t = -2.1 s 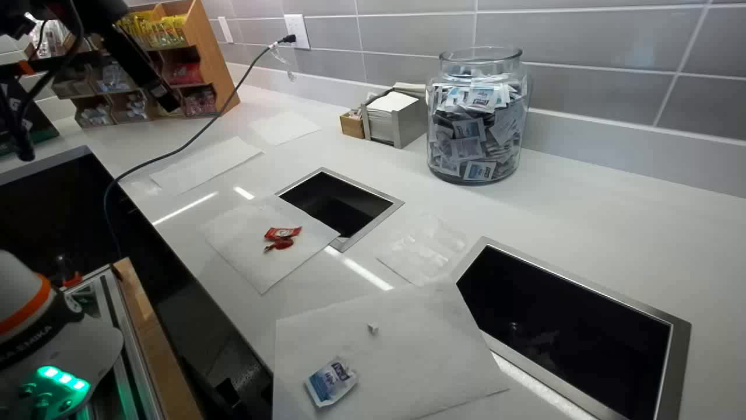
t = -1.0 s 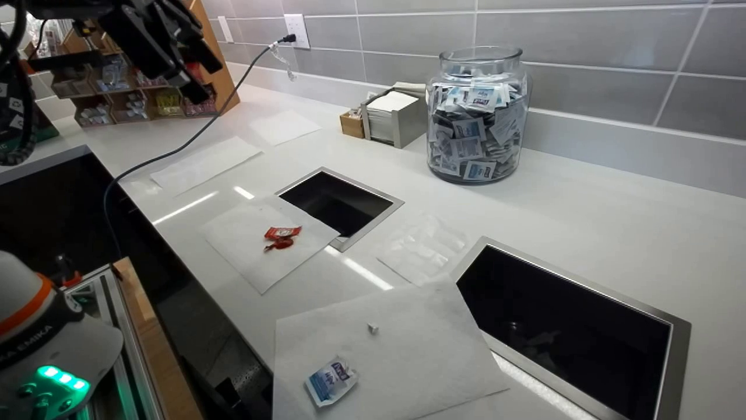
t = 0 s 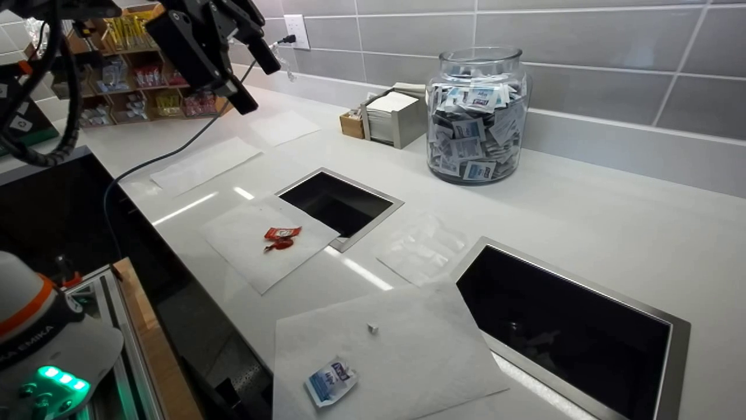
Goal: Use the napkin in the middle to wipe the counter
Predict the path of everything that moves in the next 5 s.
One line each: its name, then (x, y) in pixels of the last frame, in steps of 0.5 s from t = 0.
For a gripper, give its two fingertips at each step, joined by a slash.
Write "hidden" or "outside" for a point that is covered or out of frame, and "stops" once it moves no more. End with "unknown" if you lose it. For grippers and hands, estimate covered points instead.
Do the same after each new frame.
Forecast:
gripper: (253, 111)/(274, 75) (326, 157)/(348, 119) (380, 198)/(395, 164) (400, 222)/(409, 190) (406, 230)/(413, 199) (413, 242)/(418, 210) (420, 248)/(422, 233) (423, 239)/(423, 239) (428, 222)/(428, 222) (419, 219)/(419, 219) (423, 244)/(423, 244)

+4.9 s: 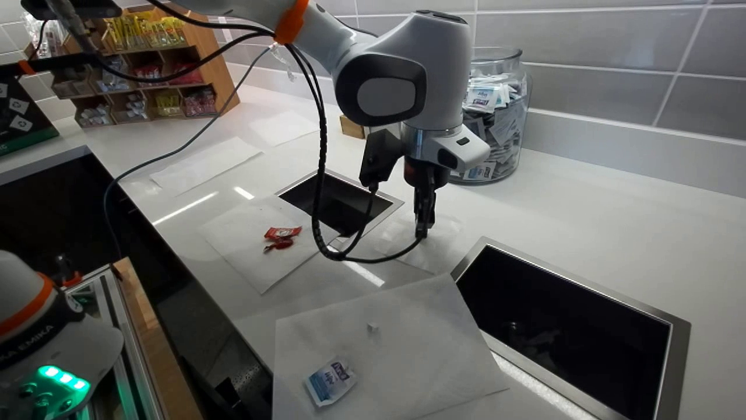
small white napkin: (422, 241) (433, 257) (440, 237) (441, 216) (417, 200) (400, 193) (408, 199) (437, 222) (432, 237) (410, 249) (404, 255)
gripper: (421, 236)/(421, 235) (433, 254)/(433, 253) (443, 234)/(443, 234) (446, 212)/(446, 211) (421, 196)/(421, 196) (401, 189)/(401, 189) (407, 191)/(407, 191) (448, 219)/(448, 218) (434, 231)/(434, 231) (410, 246)/(410, 246) (393, 251)/(393, 251)

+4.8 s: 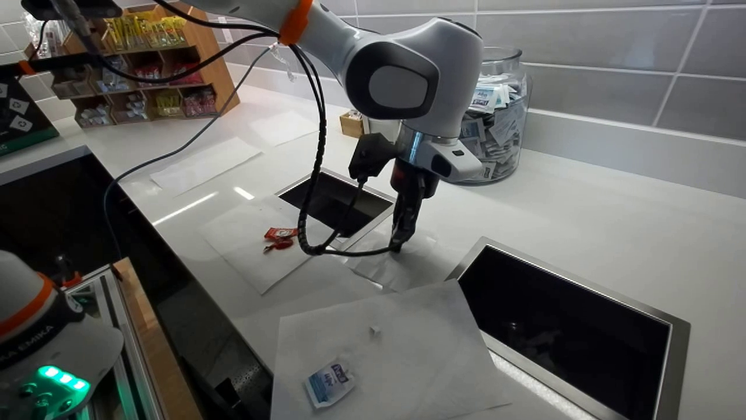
small white napkin: (396, 255) (416, 254) (436, 250) (453, 237) (488, 242) (499, 245) (467, 232) (441, 231) (425, 225) (411, 211) (396, 196)
gripper: (395, 251)/(395, 251) (397, 251)/(397, 251) (438, 248)/(438, 247) (454, 233)/(454, 232) (489, 231)/(489, 230) (504, 243)/(504, 243) (469, 220)/(469, 220) (438, 229)/(438, 229) (426, 222)/(426, 222) (414, 207)/(413, 207) (399, 194)/(399, 194)

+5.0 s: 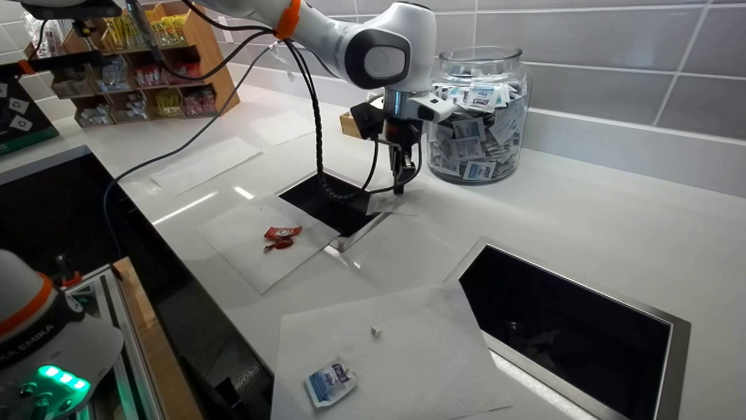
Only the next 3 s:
small white napkin: (396, 196) (394, 193) (420, 216) (426, 224) stops
gripper: (399, 194)/(399, 194) (394, 187)/(394, 187) (422, 212)/(422, 212) (429, 222)/(429, 222) (427, 224)/(426, 220) (440, 207)/(435, 188) (434, 178)/(429, 148)

